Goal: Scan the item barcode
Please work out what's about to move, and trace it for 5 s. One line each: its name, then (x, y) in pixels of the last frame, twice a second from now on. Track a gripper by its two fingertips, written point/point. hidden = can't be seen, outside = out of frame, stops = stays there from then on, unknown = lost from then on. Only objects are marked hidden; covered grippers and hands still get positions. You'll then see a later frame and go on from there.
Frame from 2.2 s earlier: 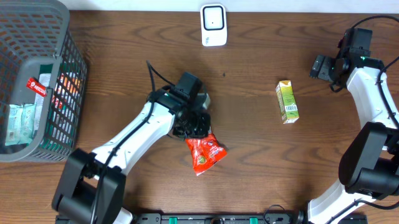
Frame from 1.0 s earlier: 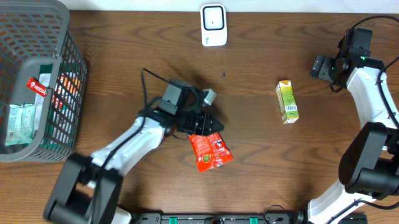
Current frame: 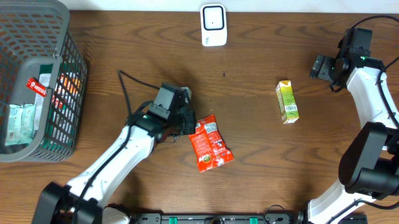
red snack pouch: (209, 144) (214, 141) (222, 134) (227, 130) (231, 130) (235, 131) (237, 131) (237, 131) (237, 131) (237, 131) (248, 122)
robot's left gripper: (193, 123)/(194, 123) (190, 157)/(191, 157) (203, 134)/(204, 134) (208, 123)/(209, 123) (220, 123)/(221, 122) (179, 112)/(182, 112) (149, 115)/(163, 113) (143, 117)/(169, 113) stops
robot's right gripper: (317, 69)/(345, 79) (317, 69)/(345, 79) (317, 69)/(345, 79) (317, 69)/(345, 79) (317, 69)/(345, 79) (317, 69)/(345, 79) (312, 71)/(340, 82) (294, 74)/(307, 80) (239, 117)/(258, 119) (237, 126)/(250, 129) (251, 113)/(258, 115)

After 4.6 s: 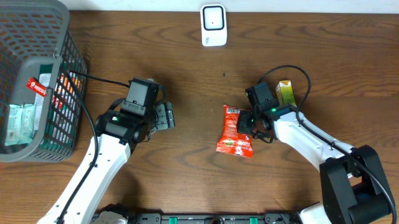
red snack pouch: (237, 131) (251, 119) (251, 119) (252, 119) (252, 119) (255, 118) (259, 117) stops
robot's left gripper: (143, 117)/(169, 113) (143, 117)/(169, 113) (143, 117)/(169, 113) (143, 117)/(169, 113) (143, 117)/(169, 113) (143, 117)/(169, 113) (143, 117)/(169, 113) (143, 117)/(169, 113) (143, 116)/(169, 112) (139, 78)/(150, 75) outside/(10, 36)
robot's right gripper: (239, 126)/(249, 128) (255, 109)/(263, 111) (255, 107)/(264, 107) (231, 122)/(237, 121) (232, 120)/(238, 119) (231, 118)/(238, 117) (234, 112)/(242, 110) (281, 69)/(311, 74) (327, 78)/(358, 93) stops

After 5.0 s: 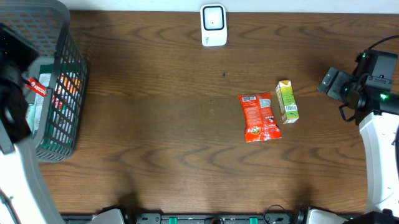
red Nescafe stick sachet: (46, 94) (46, 94) (46, 94) (46, 94) (46, 94) (45, 92) (33, 64) (61, 41) (143, 57) (202, 72) (202, 72)
robot's left gripper: outside/(10, 36) (9, 76)/(23, 59) (29, 93)/(39, 77) (43, 101)/(50, 89) (47, 104)/(53, 94) (49, 98)/(50, 97) (13, 70)/(14, 68) (75, 48)/(75, 47) (171, 69)/(172, 68) (202, 83)/(202, 83) (202, 83)/(202, 83)

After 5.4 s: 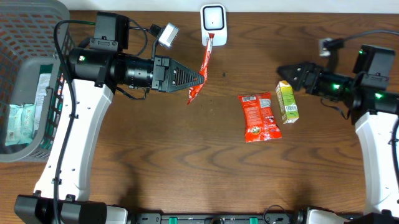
red Nescafe stick sachet: (203, 69) (203, 69) (203, 69) (202, 69) (203, 71) (210, 87) (217, 102) (221, 109) (225, 103) (224, 106) (220, 108)
robot's left gripper: (202, 80)/(202, 79) (202, 80)/(202, 79) (202, 80)/(202, 80) (202, 80)/(202, 80) (201, 78)/(202, 77) (173, 57)/(183, 55) (125, 73)/(143, 67) (120, 74)/(138, 68) stops
robot's right gripper: (276, 70)/(287, 73) (224, 87)/(223, 73) (199, 81)/(202, 68) (197, 70)/(201, 62) (199, 66)/(200, 64) (214, 70)/(214, 70) (228, 88)/(228, 88) (212, 116)/(229, 110) (203, 108)/(225, 100) (228, 99)/(228, 99) (227, 108)/(227, 108)

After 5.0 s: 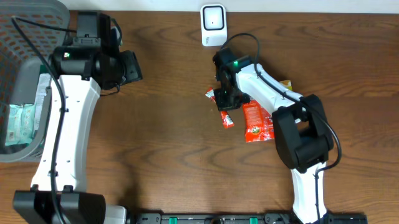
small orange packet: hidden hidden hidden hidden hidden hidden hidden (69, 85) (69, 85) (68, 82) (61, 70)
robot's left gripper: (121, 76)/(138, 70) (128, 75)/(133, 73) (128, 75)/(133, 73) (128, 75)/(133, 74) (127, 76)/(134, 74) (123, 77)/(137, 72) (114, 59)/(130, 52) (8, 60)/(16, 42) (38, 93)/(45, 79) (57, 96)/(65, 84) (63, 91)/(64, 89)
robot's right gripper: (227, 108)/(227, 108) (218, 105)/(218, 105) (218, 113)/(218, 113) (225, 119)/(225, 119) (221, 108)/(227, 108) (269, 73)/(297, 78) (283, 72)/(312, 79) stops

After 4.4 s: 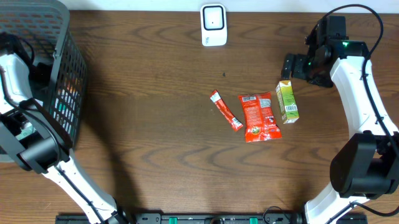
small orange packet: (69, 85) (63, 73) (56, 61) (62, 54) (120, 69) (177, 84) (188, 87) (186, 87) (187, 86) (193, 84) (204, 86)
robot's left gripper: (56, 97)/(62, 85) (63, 92)/(65, 88) (29, 78)/(29, 75) (66, 58)/(67, 56) (147, 60)/(148, 60) (177, 77)/(179, 76) (179, 81)/(180, 80) (178, 80)/(180, 80) (178, 80)/(180, 80) (168, 78)/(186, 77) (141, 74)/(162, 70)
robot's right gripper: (283, 72)/(312, 79) (283, 72)/(312, 79) (283, 72)/(312, 79) (283, 72)/(312, 79) (270, 65)/(294, 74) (210, 75)/(216, 73) (196, 86)/(198, 83) (185, 94)/(188, 91) (186, 89)/(189, 86) (192, 87)/(193, 86) (223, 81)/(226, 80)

